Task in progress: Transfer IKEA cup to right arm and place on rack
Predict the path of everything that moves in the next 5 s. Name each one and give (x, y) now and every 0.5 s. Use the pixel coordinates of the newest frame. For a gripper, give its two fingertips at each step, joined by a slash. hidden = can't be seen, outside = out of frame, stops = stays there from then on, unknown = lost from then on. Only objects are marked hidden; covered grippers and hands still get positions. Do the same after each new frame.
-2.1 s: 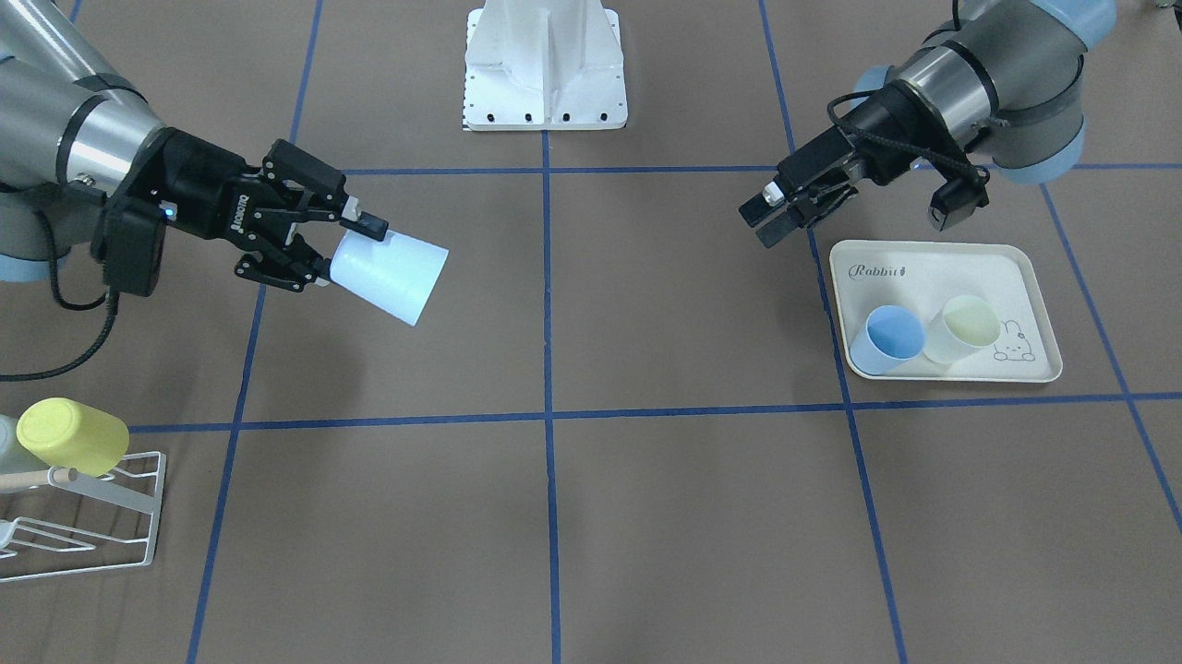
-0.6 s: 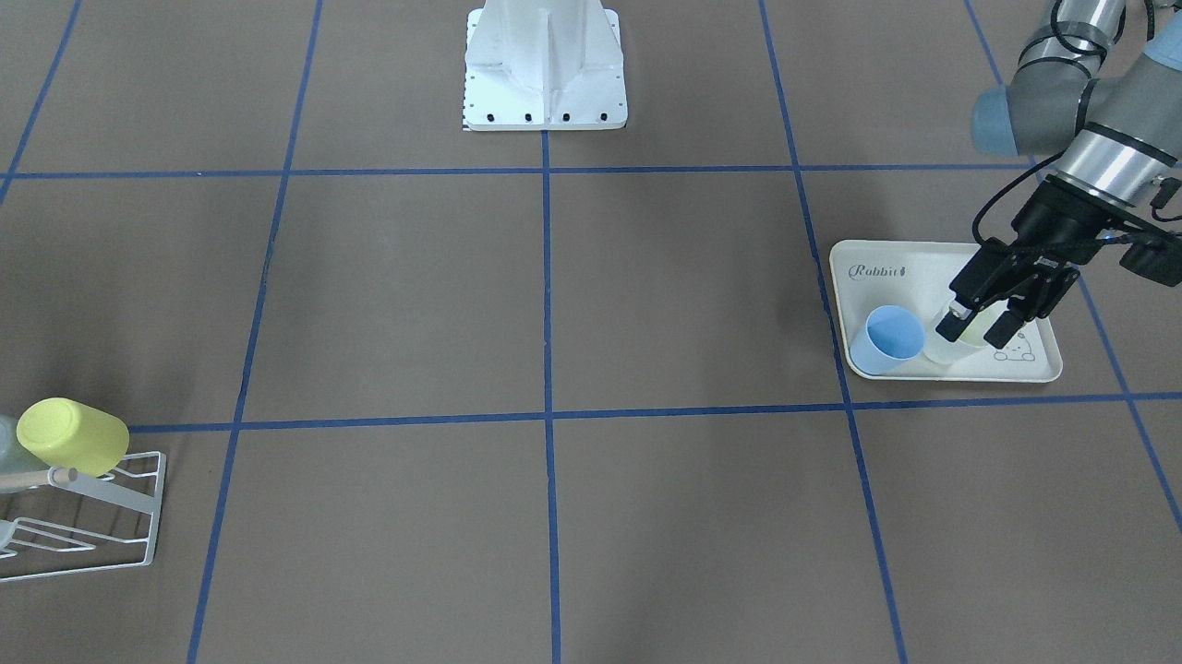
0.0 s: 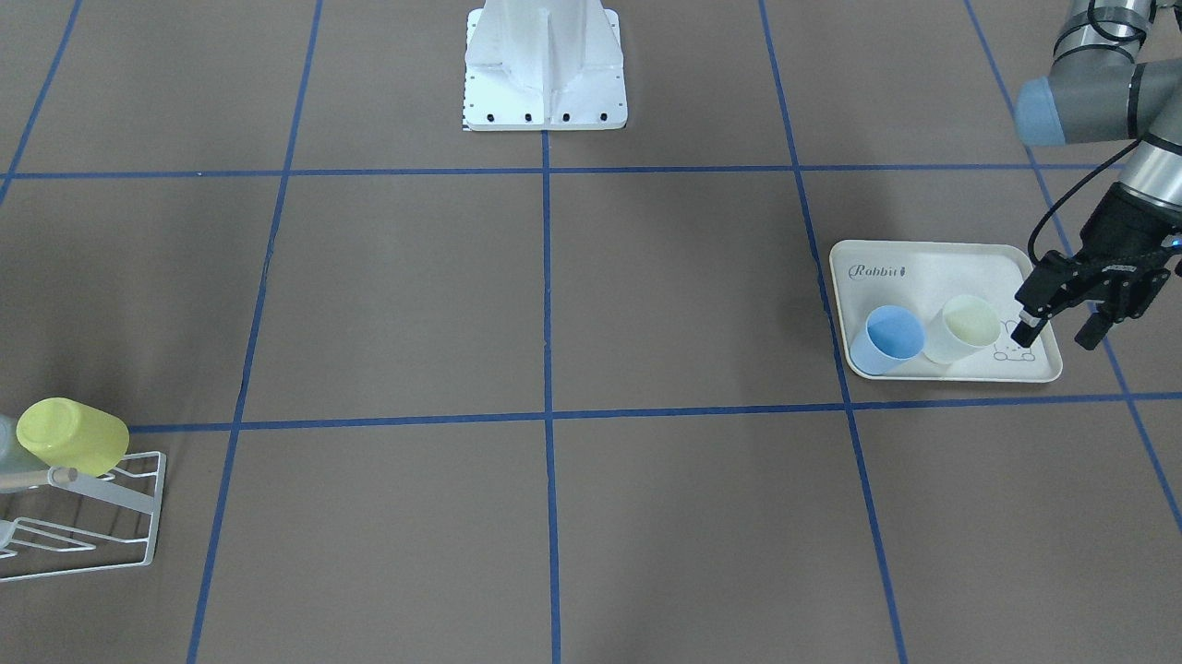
light blue cup: hidden hidden (3, 486) (6, 501) (9, 517) (13, 531) (28, 538) (43, 545) stops
robot's left gripper: (1080, 347)/(1020, 344) (1126, 346)/(1058, 345) (1131, 340)/(1063, 339) (1130, 337)/(1062, 337) (1129, 337)/(1062, 338) (1128, 336)/(1061, 336) (1128, 336)/(1061, 335) (1115, 325)/(1053, 328) (1108, 281)/(1051, 288) (1087, 289)/(1035, 301) (1030, 309)/(982, 320)
robot's right gripper: outside outside outside outside outside outside (14, 492)/outside (38, 482)/outside (26, 482)/outside (24, 469)/outside (30, 453)/outside

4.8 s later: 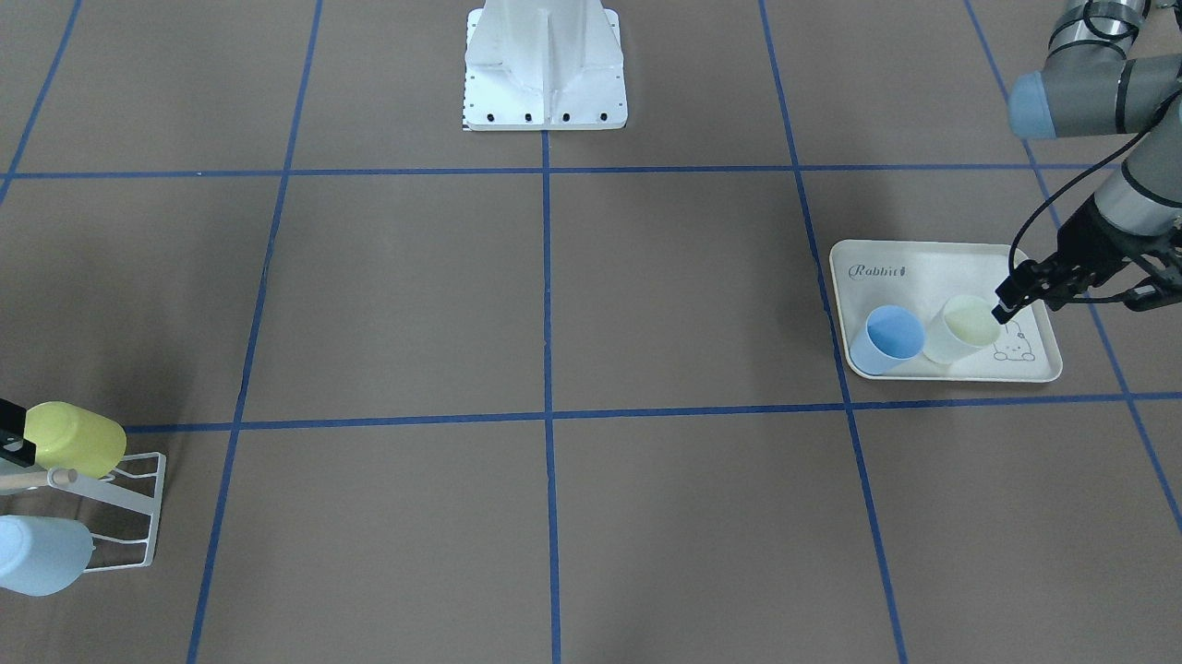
cream white cup: (962, 330) (971, 325) (983, 318) (986, 306) (936, 266) (887, 226) (748, 172) (620, 121) (608, 95) (596, 69) (585, 48)
robot's left gripper: (1049, 307)/(999, 318) (1004, 311)/(961, 319) (980, 312)/(966, 315) (1029, 304)/(1027, 305) (1058, 273)/(1057, 273) (933, 223)/(932, 223) (736, 158)/(734, 158) (641, 119)/(640, 119) (612, 96)/(612, 96) (611, 65)/(611, 65) (607, 35)/(607, 35)
robot's right gripper: (28, 456)/outside (32, 451)/outside (33, 450)/outside (34, 448)/outside (79, 425)/outside (175, 347)/(84, 370) (306, 271)/(232, 298) (417, 167)/(365, 215) (472, 64)/(443, 135) outside/(484, 80) outside/(517, 52)

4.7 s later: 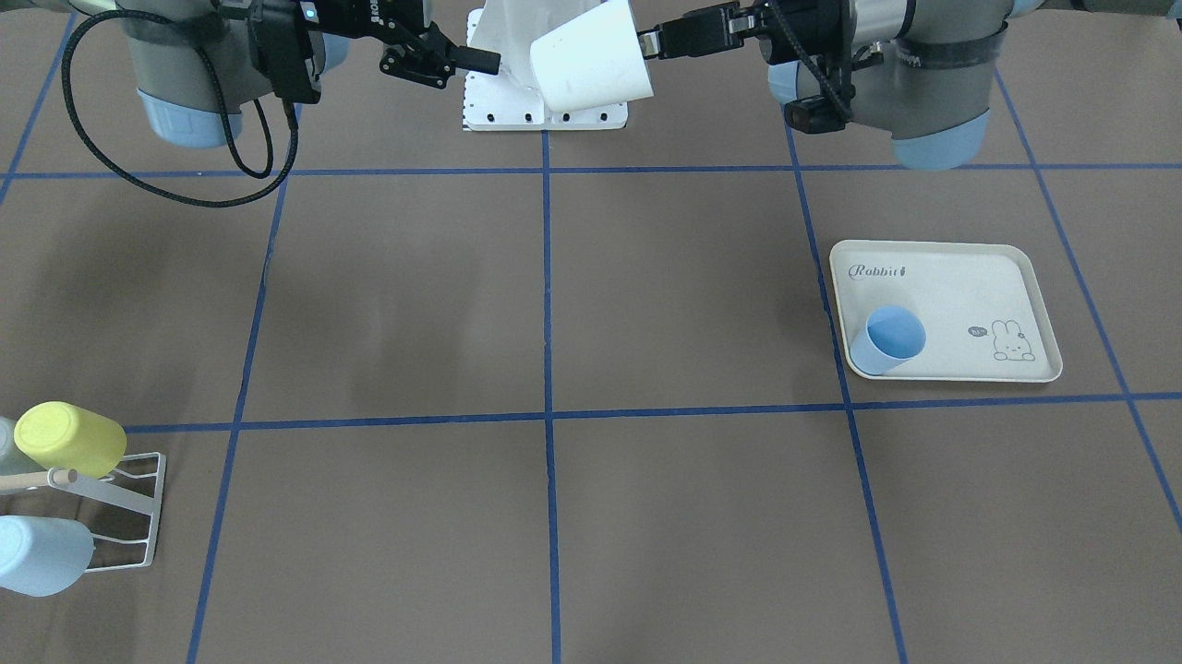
cream white cup: (591, 59) (581, 41) (574, 26) (571, 20) (569, 16) (570, 15) (574, 13) (558, 40) (518, 99) (454, 166) (279, 272)
robot's left gripper: (610, 52)/(610, 52) (604, 25)/(604, 26) (591, 8)/(591, 9) outside/(588, 0) outside outside outside outside/(605, 5) (671, 42)/(681, 50) (762, 144)/(762, 138) (862, 240)/(847, 241)
robot's right gripper: outside/(501, 63) outside/(529, 52) outside/(537, 59) outside/(545, 52) outside/(549, 50) outside/(552, 50) outside/(555, 45) outside/(555, 42) outside/(531, 57) (454, 150)/(437, 201) (303, 268)/(261, 306)

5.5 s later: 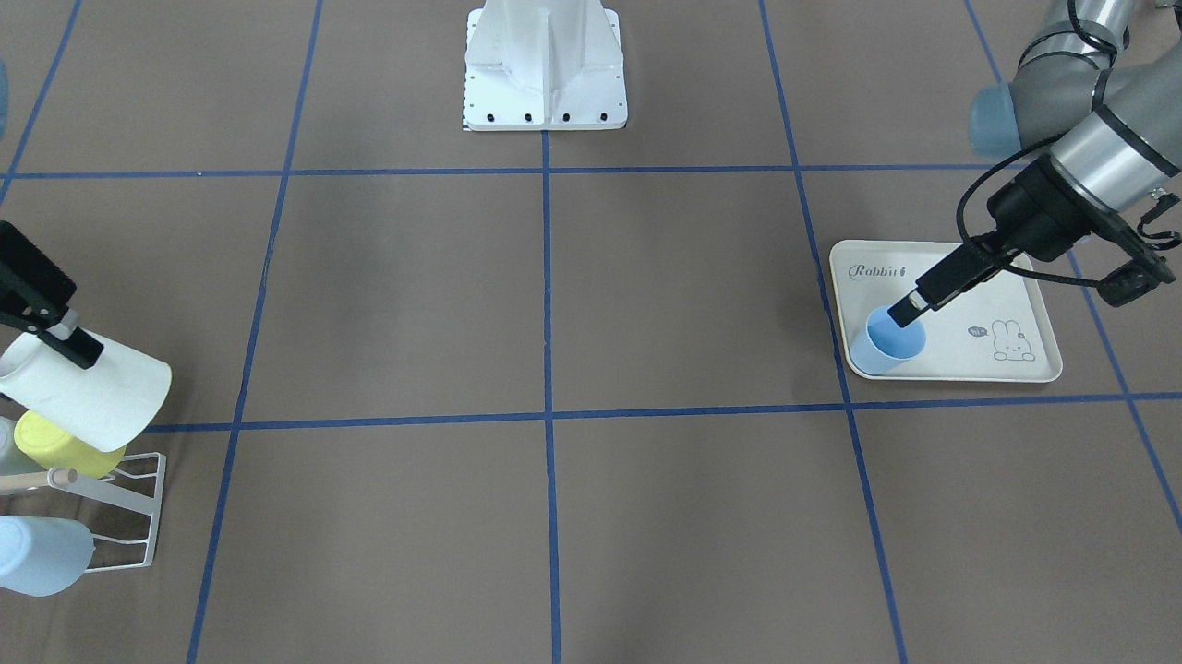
cream white cup: (87, 387) hidden hidden hidden hidden hidden hidden hidden hidden hidden (2, 576)
robot's left gripper: (926, 304)/(894, 317) (946, 310)/(904, 326) (943, 307)/(900, 322) (948, 306)/(906, 322) (949, 305)/(907, 321) (948, 304)/(906, 320) (949, 302)/(907, 318) (945, 299)/(902, 317) (956, 299)/(905, 318) (967, 292)/(914, 315) (950, 298)/(897, 322)
robot's right gripper: (99, 356)/(34, 385) outside outside outside outside outside outside outside outside outside outside

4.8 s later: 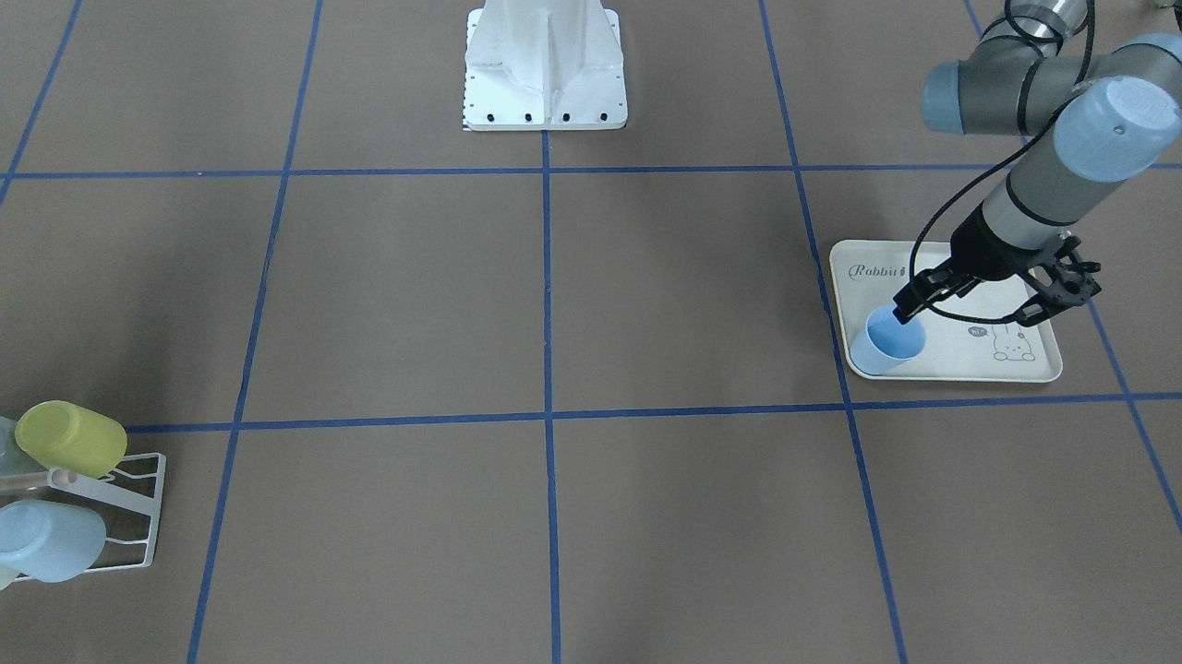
blue cup: (886, 339) (885, 339) (883, 339) (878, 324) (833, 298) (752, 245) (662, 163) (610, 97) (602, 52) (591, 25) (576, 18)
robot's left gripper: (955, 294)/(902, 317) (944, 309)/(892, 332) (915, 323)/(897, 332) (902, 316)/(901, 317) (869, 293)/(867, 294) (764, 236)/(762, 237) (663, 153)/(662, 153) (620, 82)/(620, 82) (612, 27)/(612, 26) (606, 7)/(606, 8) outside
robot's right gripper: outside outside (35, 467)/outside (222, 323)/(140, 340) (383, 256)/(313, 275) (460, 193)/(405, 221) (481, 121)/(444, 170) (501, 36)/(486, 104) outside/(506, 62) outside/(525, 38) outside/(541, 47)

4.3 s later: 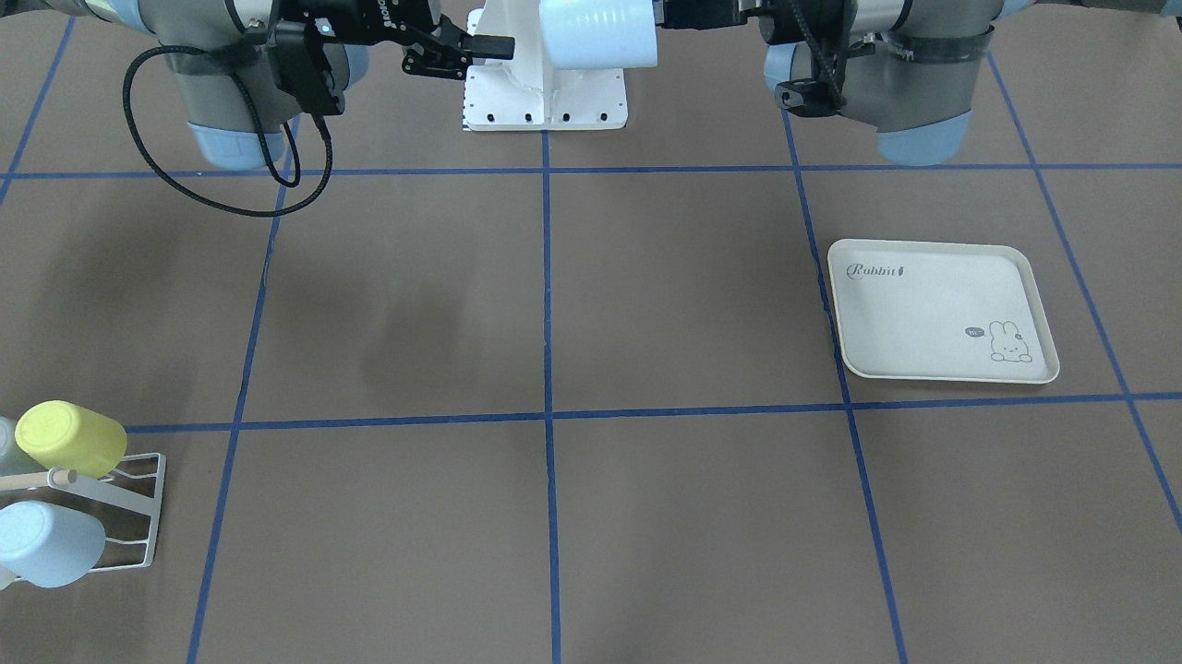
blue cup: (598, 28) (583, 21) (569, 15) (554, 10) (544, 16) (533, 21) (379, 148) (205, 291) (87, 389) hidden hidden
robot's left gripper: (614, 15)/(614, 15) (594, 4)/(594, 4) outside outside outside (657, 36)/(666, 31) (750, 137)/(748, 126) (879, 244)/(857, 232) (1012, 325)/(964, 324) (1076, 338)/(1012, 340) (1102, 335)/(1032, 338)
robot's right gripper: outside/(515, 46) outside/(535, 41) outside/(544, 50) outside/(550, 42) outside/(553, 36) outside/(535, 49) (438, 178)/(429, 228) (276, 308)/(242, 350) (28, 395)/outside outside outside

